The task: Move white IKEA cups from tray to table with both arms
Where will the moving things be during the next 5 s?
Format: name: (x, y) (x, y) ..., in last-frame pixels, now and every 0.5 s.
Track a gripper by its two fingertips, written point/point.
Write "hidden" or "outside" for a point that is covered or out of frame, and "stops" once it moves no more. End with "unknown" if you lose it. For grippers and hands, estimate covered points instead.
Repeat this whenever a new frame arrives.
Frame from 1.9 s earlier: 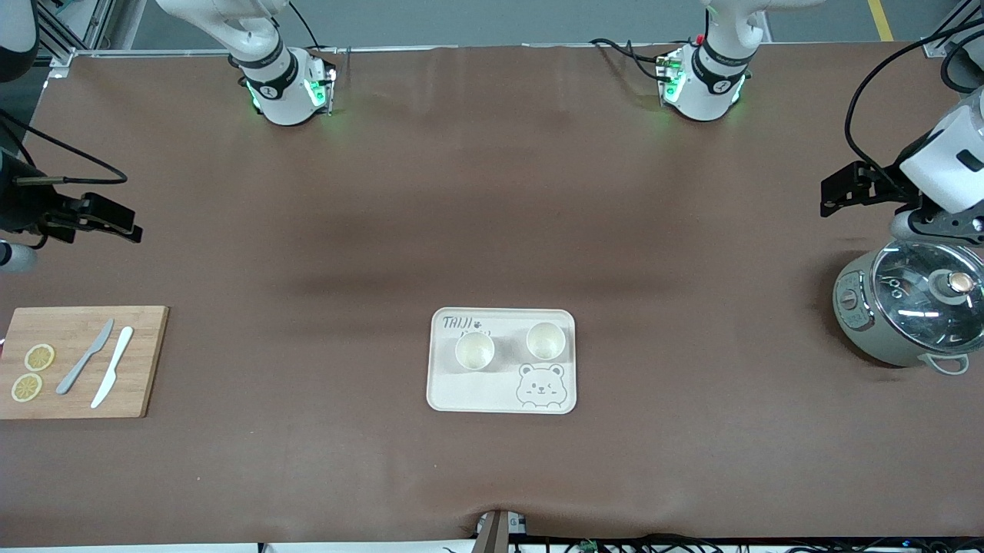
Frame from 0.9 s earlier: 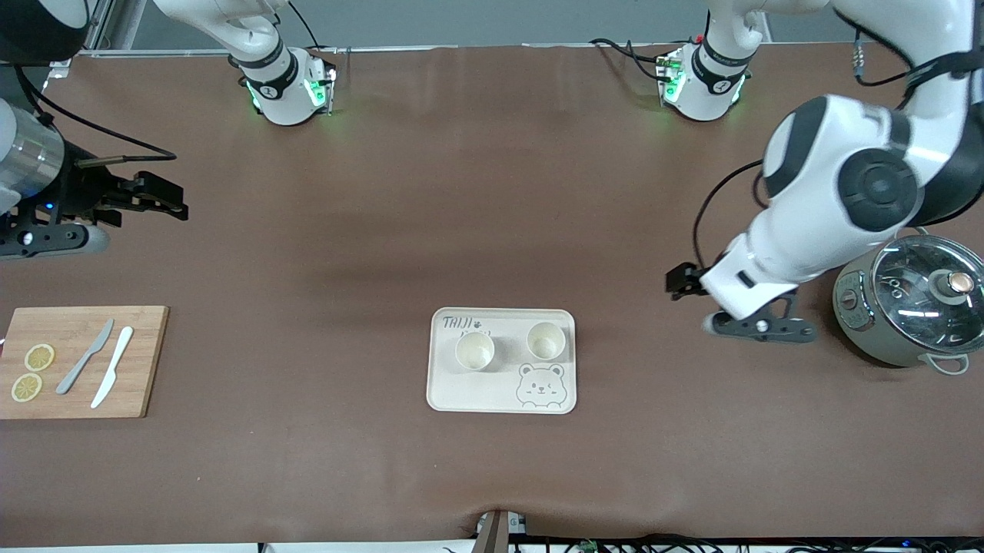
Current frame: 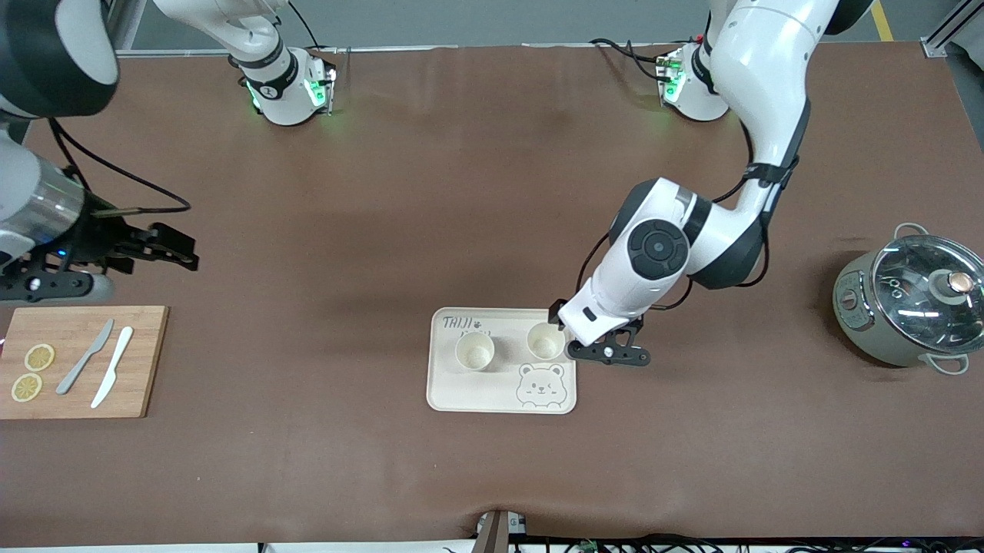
white cup: (475, 350) (475, 350) (475, 350) (475, 350) (475, 350) (475, 350) (475, 350) (475, 351) (473, 352) (471, 354) (438, 357)
white cup: (544, 339) (544, 339) (544, 339) (544, 339) (544, 339) (544, 339) (544, 339) (546, 338) (557, 332) (567, 325) (609, 299)
robot's left gripper: (560, 327)/(607, 333) (547, 340)/(592, 345) (545, 347)/(590, 352) (538, 351)/(581, 355) (534, 350)/(577, 353) (533, 350)/(576, 353) (533, 351)/(575, 354) (542, 356)/(562, 355) (552, 355)/(553, 355) (573, 335)/(575, 335) (628, 304)/(630, 304)
robot's right gripper: (137, 269)/(197, 265) (241, 310)/(292, 310) (340, 328)/(388, 335) (394, 334)/(440, 343) (422, 350)/(464, 356) (427, 354)/(469, 358) (430, 351)/(472, 356) (438, 351)/(479, 354) (445, 356)/(467, 358) (455, 358)/(457, 358) (433, 361)/(436, 361)

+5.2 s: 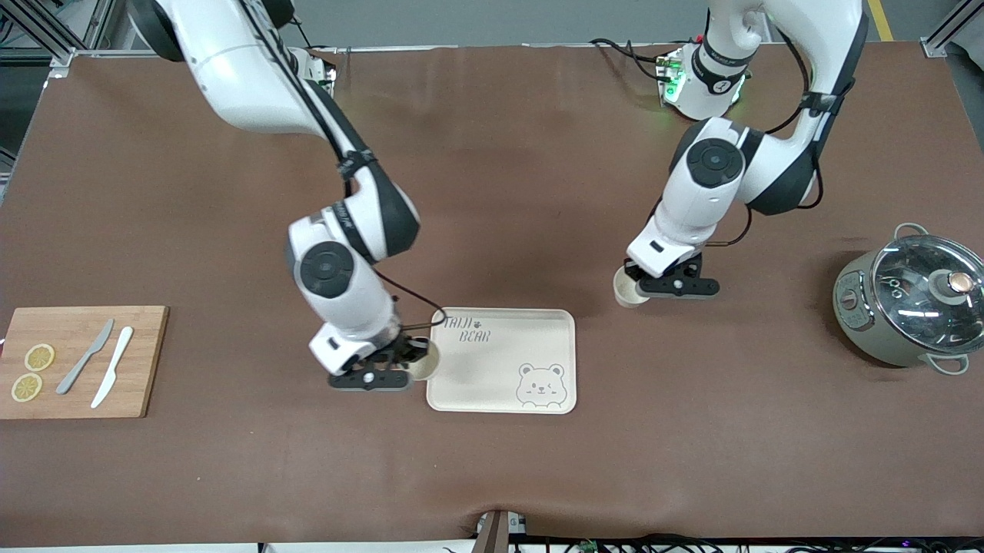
white cup: (420, 358) (333, 338) (312, 338) (292, 338) (272, 338) stops
white cup: (632, 286) (663, 273) (671, 270) (678, 267) (686, 264) stops
robot's left gripper: (647, 291)/(649, 291) (677, 280)/(679, 280) (694, 264)/(696, 264) (701, 259)/(703, 259) (699, 272)/(701, 272) (698, 273)/(703, 274) (689, 266)/(721, 276) (696, 242)/(737, 254) (733, 233)/(782, 237) (783, 208)/(840, 214) (801, 192)/(864, 199)
robot's right gripper: (404, 363)/(406, 363) (314, 346)/(316, 345) (263, 346)/(265, 346) (264, 348)/(266, 347) (259, 350)/(261, 350) (262, 354)/(263, 353) (262, 355)/(266, 353) (247, 361)/(275, 345) (182, 331)/(225, 311) (98, 234)/(156, 219) (82, 172)/(145, 162)

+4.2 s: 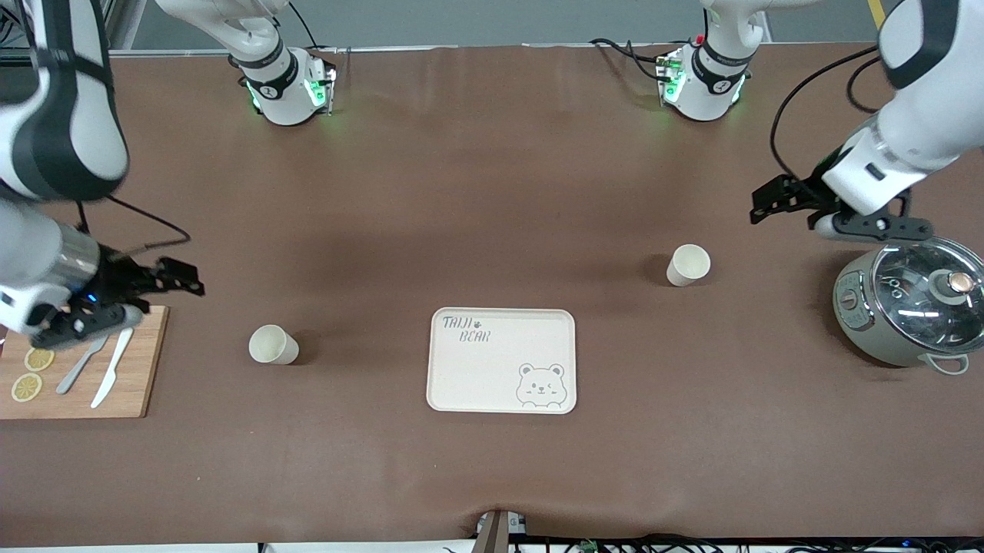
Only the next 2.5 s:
robot's left gripper: (752, 221)/(805, 226) (789, 206)/(848, 211) (797, 195)/(859, 203) (793, 205)/(862, 214) (796, 211)/(864, 221) (793, 213)/(861, 224)
robot's right gripper: (152, 308)/(202, 291) (84, 200)/(145, 188) (78, 167)/(141, 154) (78, 149)/(142, 135) (94, 142)/(158, 126) (102, 116)/(166, 101)

